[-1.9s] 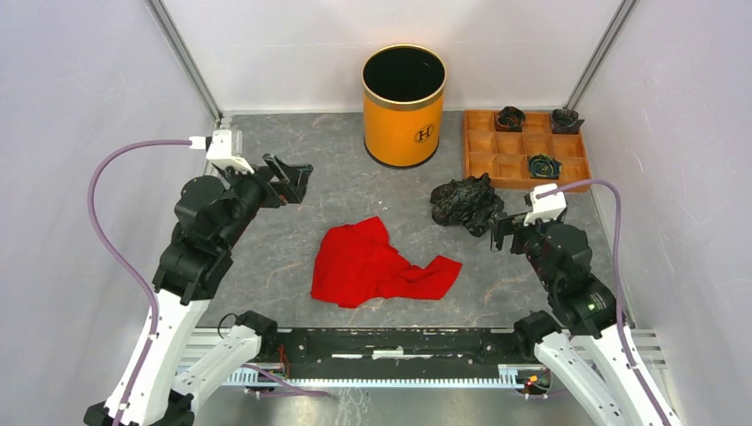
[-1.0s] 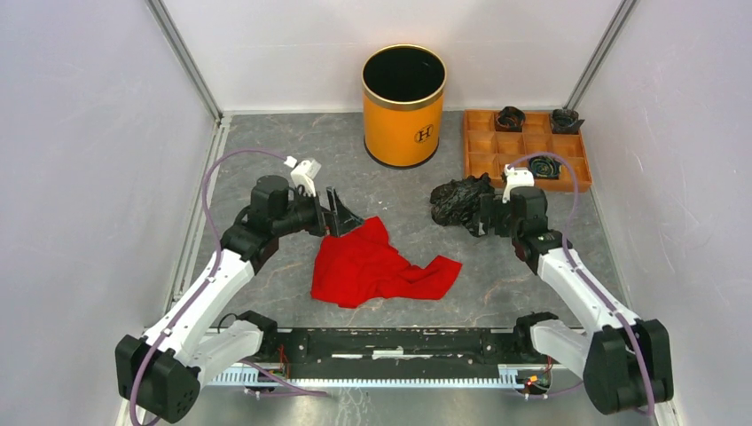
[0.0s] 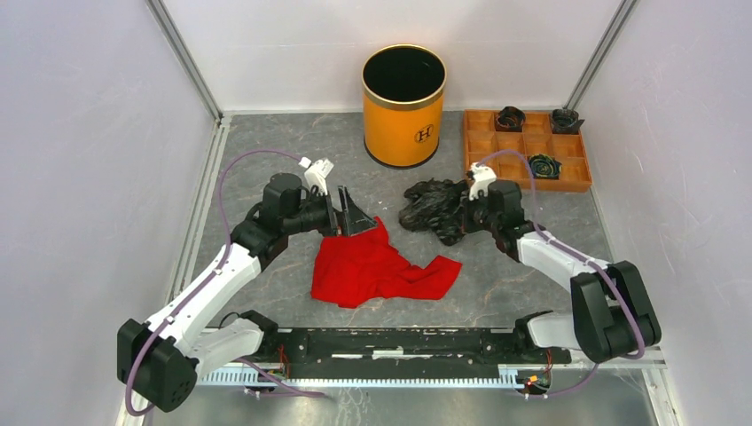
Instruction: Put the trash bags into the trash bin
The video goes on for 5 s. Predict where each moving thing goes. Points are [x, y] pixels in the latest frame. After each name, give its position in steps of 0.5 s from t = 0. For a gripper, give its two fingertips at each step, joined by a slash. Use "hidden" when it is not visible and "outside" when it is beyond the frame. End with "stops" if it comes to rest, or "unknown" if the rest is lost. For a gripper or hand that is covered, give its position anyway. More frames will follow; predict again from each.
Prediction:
large black trash bag: [435, 209] [422, 221] [415, 228] [409, 231] [404, 229] [399, 226] [345, 203] [383, 208] [416, 217] [417, 199] [402, 205]
robot's left gripper: [357, 224]/[376, 223] [345, 194]/[366, 201] [364, 218]/[380, 219] [373, 208]/[386, 208] [391, 228]/[394, 229] [385, 193]/[385, 193] [342, 150]/[342, 150] [422, 189]/[422, 189] [429, 173]/[429, 173] [402, 164]/[402, 164] [409, 168]/[409, 168]
robot's right gripper: [452, 216]/[452, 216] [435, 215]/[435, 215] [431, 213]/[431, 213] [427, 219]/[427, 219] [428, 220]/[428, 220] [432, 222]/[439, 216] [452, 215]/[483, 204] [429, 230]/[455, 215] [410, 215]/[434, 203] [411, 185]/[438, 170] [412, 210]/[439, 187]

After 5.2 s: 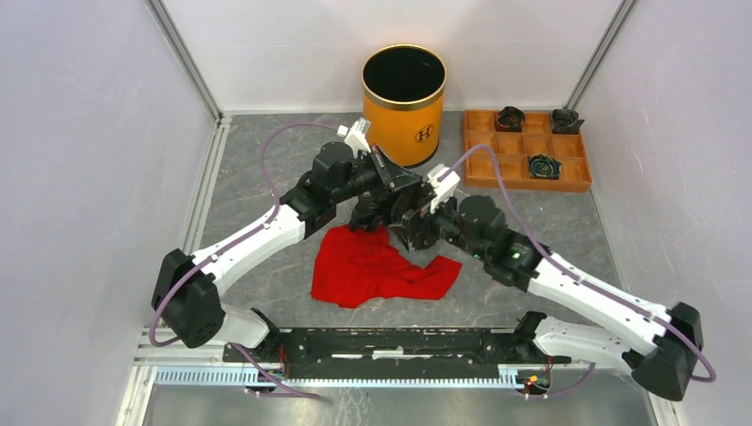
large black trash bag: [395, 215] [399, 221] [404, 218] [392, 215] [406, 223] [414, 223] [415, 222] [418, 221] [450, 166] [469, 127] [434, 198]
robot's left gripper: [419, 177]/[419, 177] [416, 177]/[418, 175] [328, 182]/[352, 172] [304, 194]/[331, 185] [348, 237]/[359, 230] [383, 234]/[393, 231] [365, 234]/[381, 227] [386, 226]/[389, 224] [414, 120]/[414, 120] [387, 242]/[387, 242] [387, 123]/[387, 123]
robot's right gripper: [390, 226]/[416, 203] [411, 201]/[411, 201] [391, 185]/[391, 185] [431, 204]/[431, 204] [448, 227]/[448, 227] [450, 224]/[450, 224] [451, 224]/[451, 224] [453, 224]/[453, 224] [484, 143]/[484, 143] [461, 253]/[461, 253] [515, 129]/[515, 129]

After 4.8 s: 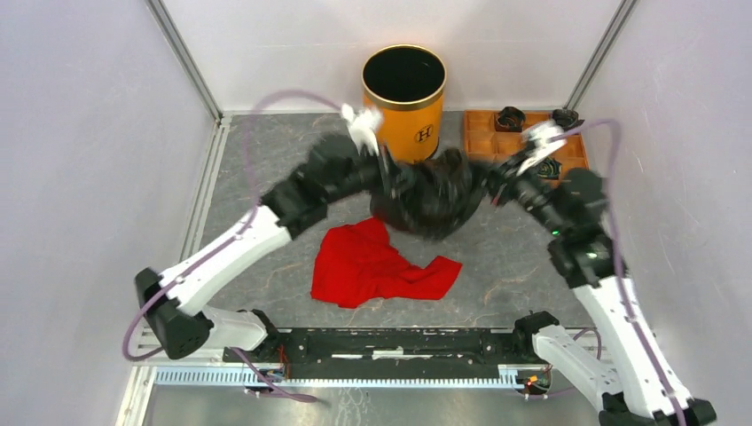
large black trash bag: [431, 193] [439, 206] [437, 161] [439, 204] [416, 224] [410, 227] [402, 230] [406, 231] [418, 225] [459, 196] [449, 217]
robot's left gripper: [415, 178]/[415, 178] [379, 233]/[379, 233] [381, 170]/[381, 170] [378, 183]/[378, 183] [369, 192]/[369, 192] [369, 210]/[369, 210] [360, 216]/[360, 216] [360, 222]/[360, 222] [357, 203]/[360, 204] [350, 167]/[382, 174] [391, 232]/[409, 224]
robot's right gripper: [473, 167]/[473, 167] [473, 253]/[473, 253] [492, 168]/[492, 168] [508, 162]/[508, 162] [482, 220]/[489, 217] [466, 201]/[498, 178] [440, 206]/[461, 170] [404, 221]/[412, 184] [433, 171]/[433, 171] [465, 159]/[465, 159] [459, 170]/[459, 170]

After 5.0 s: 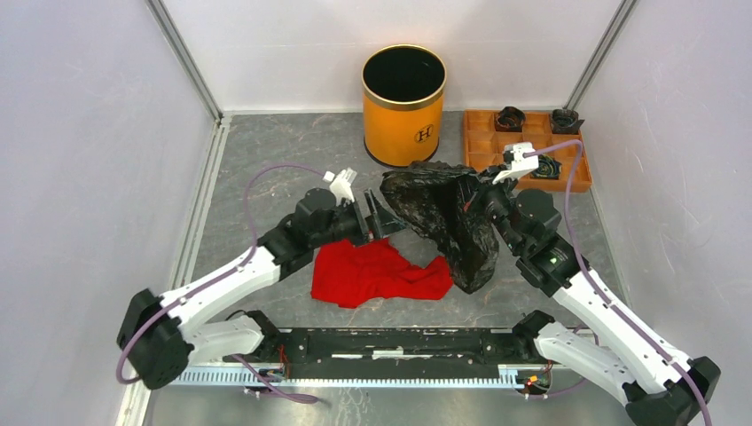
large black trash bag: [449, 217] [443, 220] [435, 219] [434, 154] [427, 128] [417, 222] [412, 225] [429, 228] [434, 237] [435, 245] [442, 242]
robot's left gripper: [388, 233]/[407, 225] [416, 225]/[418, 224] [406, 167]/[406, 167] [376, 196]/[376, 196] [361, 160]/[361, 160] [345, 254]/[345, 254] [359, 238]/[359, 238] [448, 191]/[448, 191] [444, 203]/[444, 203] [453, 206]/[453, 206] [445, 195]/[465, 196]
robot's right gripper: [459, 171]/[459, 171] [462, 172]/[462, 172] [477, 176]/[477, 176] [458, 202]/[458, 202] [487, 143]/[487, 143] [464, 248]/[464, 248] [457, 218]/[457, 218] [440, 198]/[443, 195] [440, 212]/[463, 196] [425, 218]/[451, 205] [449, 216]/[449, 216]

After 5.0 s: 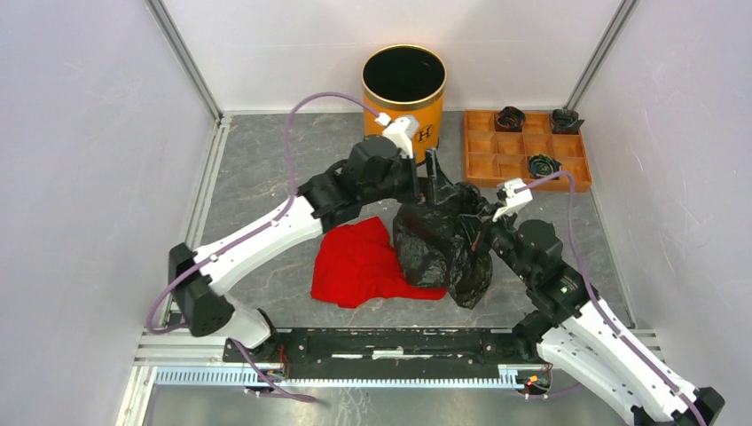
large black trash bag: [443, 241] [476, 241] [492, 245] [493, 244] [497, 236] [541, 203] [550, 159] [479, 146] [462, 170] [443, 172] [444, 187]
orange trash bin: [403, 106] [403, 106] [403, 106] [403, 106] [413, 125] [427, 159] [449, 197] stops
robot's left gripper: [426, 186]/[455, 188] [327, 108]/[356, 93] [347, 87]/[370, 78] [359, 90]/[373, 85] [375, 91]/[376, 91] [386, 123]/[388, 123] [406, 156]/[413, 156] [347, 156]/[376, 159] [367, 116]/[397, 117] [367, 147]/[397, 150] [340, 164]/[371, 168]
robot's right gripper: [460, 214]/[460, 214] [493, 219]/[493, 219] [502, 223]/[502, 223] [504, 220]/[504, 220] [507, 215]/[507, 215] [585, 182]/[585, 182] [530, 125]/[530, 125] [509, 117]/[509, 117] [493, 148]/[493, 148] [445, 152]/[445, 152] [443, 191]/[443, 191]

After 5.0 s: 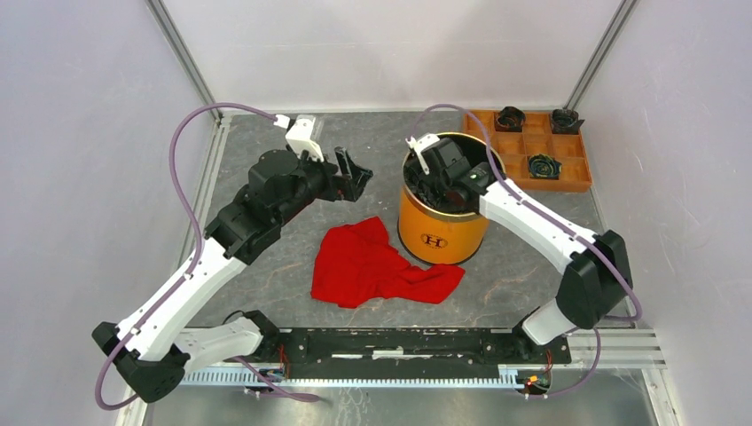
large black trash bag: [444, 188] [445, 189] [448, 182] [456, 171] [456, 170] [458, 168] [452, 169] [451, 175] [445, 168] [442, 177] [446, 177]
robot's left gripper: [339, 167]/[370, 171] [340, 176]/[370, 182] [395, 175]/[416, 182] [412, 180]/[440, 190] [432, 177]/[460, 205] [444, 174]/[449, 178] [425, 150]/[425, 150] [429, 158]/[429, 158] [400, 145]/[400, 145] [391, 160]/[391, 160] [394, 161]/[394, 161]
robot's right gripper: [445, 193]/[445, 193] [450, 189]/[450, 189] [455, 165]/[456, 165] [473, 145]/[475, 145] [468, 146]/[470, 146] [465, 148]/[471, 148] [474, 167]/[516, 154] [467, 183]/[500, 173] [508, 163]/[508, 163] [484, 173]/[526, 168] [492, 191]/[528, 193]

